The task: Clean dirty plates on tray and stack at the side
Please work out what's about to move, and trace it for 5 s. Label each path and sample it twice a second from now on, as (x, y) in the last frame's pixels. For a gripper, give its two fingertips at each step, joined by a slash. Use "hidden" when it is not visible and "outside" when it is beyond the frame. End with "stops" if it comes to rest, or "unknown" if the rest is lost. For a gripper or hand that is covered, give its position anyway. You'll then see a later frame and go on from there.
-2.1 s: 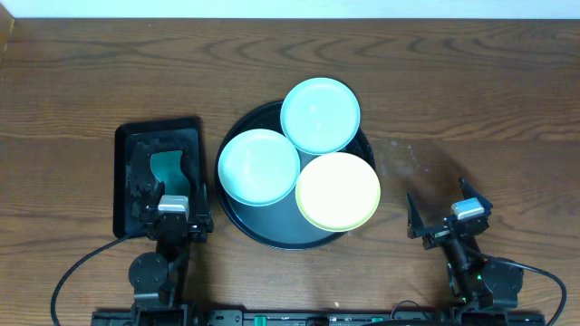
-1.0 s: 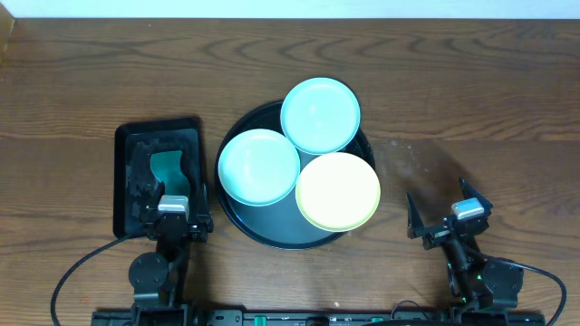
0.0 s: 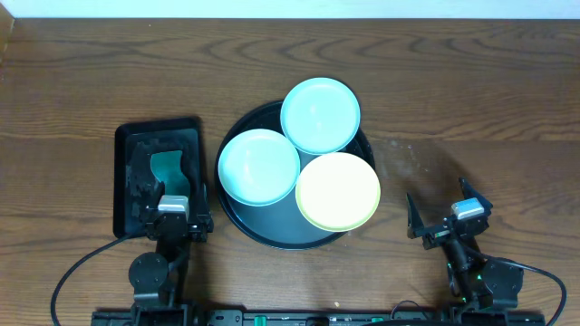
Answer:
robot's left gripper: (170, 184)/(207, 188) (170, 184)/(207, 188) (170, 184)/(207, 188) (170, 184)/(207, 188) (169, 184)/(206, 188) (169, 184)/(206, 188) (171, 187)/(207, 191) (160, 161)/(198, 166) (156, 142)/(195, 148) (172, 146)/(208, 147) (150, 143)/(186, 137)
robot's right gripper: (409, 194)/(458, 180) (409, 194)/(458, 180) (409, 194)/(458, 180) (409, 194)/(458, 180) (409, 194)/(458, 180) (413, 193)/(462, 180) (413, 186)/(461, 174) (417, 136)/(466, 120) (411, 115)/(456, 105) (408, 107)/(449, 99) (347, 115)/(376, 114)

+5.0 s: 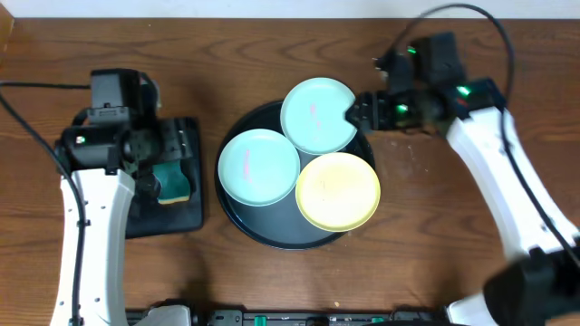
green and yellow sponge: (170, 177) (170, 177) (170, 177) (170, 177) (170, 177) (170, 177) (170, 177) (171, 177) (172, 173) (180, 164) (227, 156)
robot's left gripper: (150, 143)/(186, 137) (121, 151)/(157, 138) (121, 151)/(157, 138) (121, 152)/(157, 139) (121, 152)/(157, 139) (124, 158)/(160, 145) (147, 170)/(177, 162) (170, 184)/(186, 179) (176, 175)/(178, 175) (176, 157)/(179, 156) (231, 160)/(233, 159)
robot's right gripper: (347, 115)/(376, 114) (310, 142)/(327, 141) (294, 155)/(304, 153) (295, 155)/(304, 154) (295, 161)/(299, 160) (297, 162)/(297, 162) stops

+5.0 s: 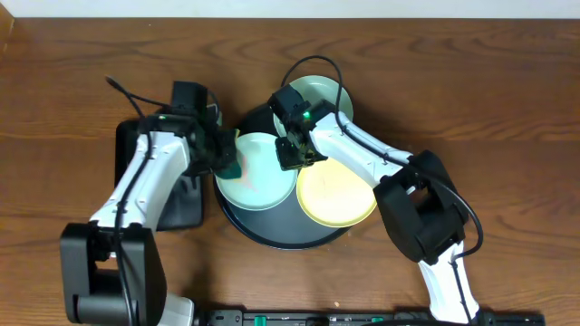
yellow plate: (338, 187) (338, 187) (338, 187) (328, 196) (331, 192) stops
green and yellow sponge: (227, 156) (237, 168) (266, 175) (247, 167) (262, 169) (254, 167) (247, 171) (248, 173) (231, 163) (193, 140) (156, 136)
robot's left gripper: (231, 160)/(233, 159) (243, 172)/(245, 172) (275, 181)/(277, 180) (243, 172)/(245, 171) (270, 177)/(272, 177) (259, 168)/(261, 167) (246, 177)/(248, 177) (275, 180)/(277, 180) (233, 170)/(235, 170) (193, 140)/(195, 139) (143, 137)/(146, 137)

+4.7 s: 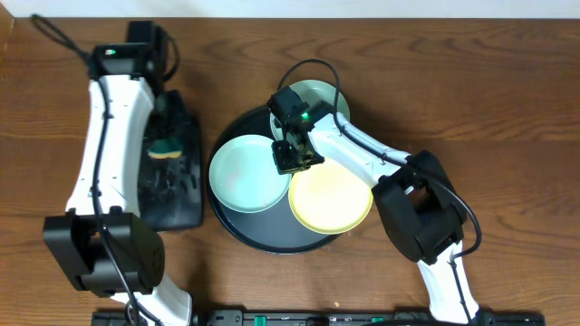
mint green plate: (250, 174) (263, 158) (268, 143) (266, 134) (271, 132) (279, 133) (287, 133) (399, 108) (420, 145) (413, 153) (408, 158)
green and yellow sponge: (164, 135) (150, 136) (141, 136) (141, 136) (141, 136) (141, 136) (141, 137) (141, 137) (141, 137) (143, 133) (155, 128)
robot's left gripper: (165, 134)/(167, 134) (143, 137)/(145, 136) (143, 134)/(145, 133) (143, 133)/(145, 133) (143, 133)/(145, 133) (143, 134)/(145, 133) (143, 134)/(145, 133) (143, 135)/(145, 134) (143, 135)/(145, 134) (143, 135)/(145, 134) (160, 127)/(162, 126)
robot's right gripper: (289, 168)/(289, 168) (293, 153)/(293, 153) (302, 126)/(302, 126) (290, 125)/(290, 125) (292, 123)/(292, 123) (294, 124)/(294, 124) (327, 114)/(327, 114) (448, 108)/(448, 108) (465, 142)/(465, 142) (448, 157)/(454, 159) (436, 118)/(457, 124)

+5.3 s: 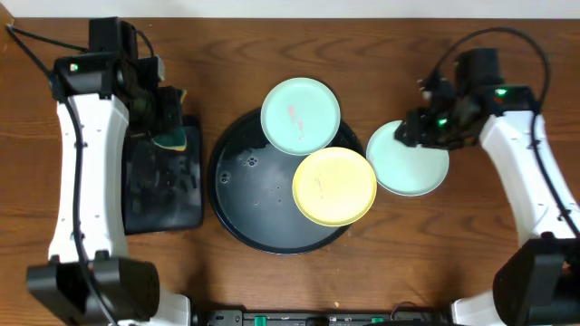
yellow plate: (334, 187) (334, 187) (334, 187) (334, 187) (323, 189) (292, 193) stops
green and yellow sponge: (170, 122) (183, 133) hidden (184, 157) (184, 157) (184, 157) (191, 156) (225, 159) (265, 173) (270, 183) (287, 198)
robot's left gripper: (174, 123)/(176, 122) (186, 132)/(189, 131) (178, 132)/(181, 132) (183, 154)/(186, 154) (183, 153)/(186, 152) (184, 152)/(186, 151) (188, 152)/(191, 151) (230, 156)/(232, 155) (271, 176)/(273, 177) (275, 192)/(278, 192) (295, 211)/(297, 211)
robot's right gripper: (397, 135)/(417, 137) (371, 165)/(386, 165) (372, 171)/(379, 170) (370, 170)/(377, 170) (363, 179)/(363, 179) (332, 186)/(332, 186) (325, 185)/(334, 186) (330, 188)/(332, 188) stops

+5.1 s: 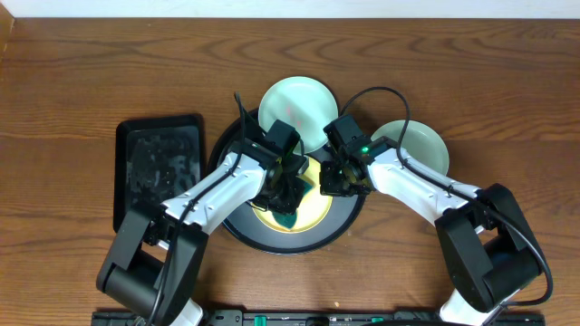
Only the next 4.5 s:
mint green plate: (298, 115) (300, 114) (299, 111) (294, 110) (285, 112) (280, 113) stops
green and yellow sponge: (291, 201) (276, 197) (275, 190) (283, 189) (291, 198) (288, 196) (273, 181) (254, 169) (217, 160) (174, 156)
robot's left gripper: (294, 211)/(296, 211) (263, 200)/(266, 200) (294, 205)/(295, 206) (268, 191)/(271, 192) (285, 213)/(287, 214) (298, 201)/(300, 202) (274, 191)/(276, 191) (266, 171)/(268, 171) (203, 154)/(206, 153) (169, 154)/(171, 153)

